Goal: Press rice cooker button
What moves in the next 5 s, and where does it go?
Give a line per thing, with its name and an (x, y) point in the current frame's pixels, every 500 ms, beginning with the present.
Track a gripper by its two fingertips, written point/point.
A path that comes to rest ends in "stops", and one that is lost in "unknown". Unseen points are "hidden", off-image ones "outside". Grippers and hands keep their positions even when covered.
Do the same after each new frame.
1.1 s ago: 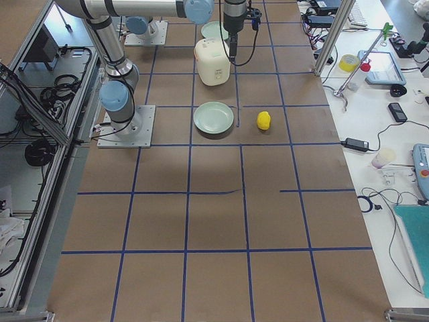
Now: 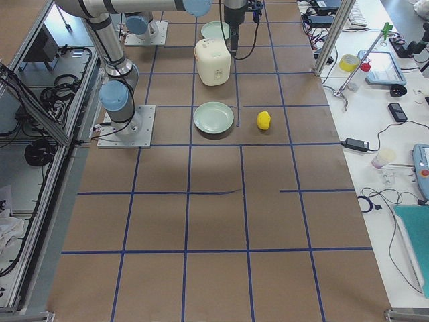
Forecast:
robot gripper: (233, 56)/(233, 54) (231, 56)/(231, 55) (231, 56)/(231, 55) (226, 52)/(226, 51) (221, 47)/(221, 45) (217, 44)/(217, 43) (216, 49)/(216, 47) (216, 53)/(216, 52) stops

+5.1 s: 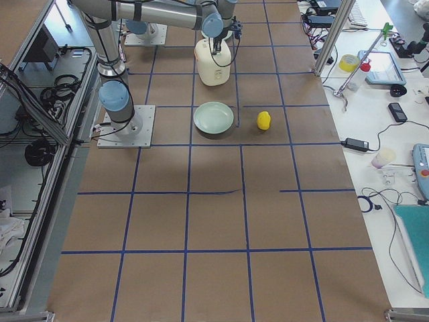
cream rice cooker lid: (212, 48) (211, 38) (209, 29) stops
robot gripper: (214, 55)/(214, 54) (218, 38)/(218, 37) (221, 22)/(221, 21) (227, 31)/(227, 30) (233, 47)/(233, 45) (239, 62)/(239, 61) (238, 62)/(238, 61) (236, 59)/(236, 58) stops

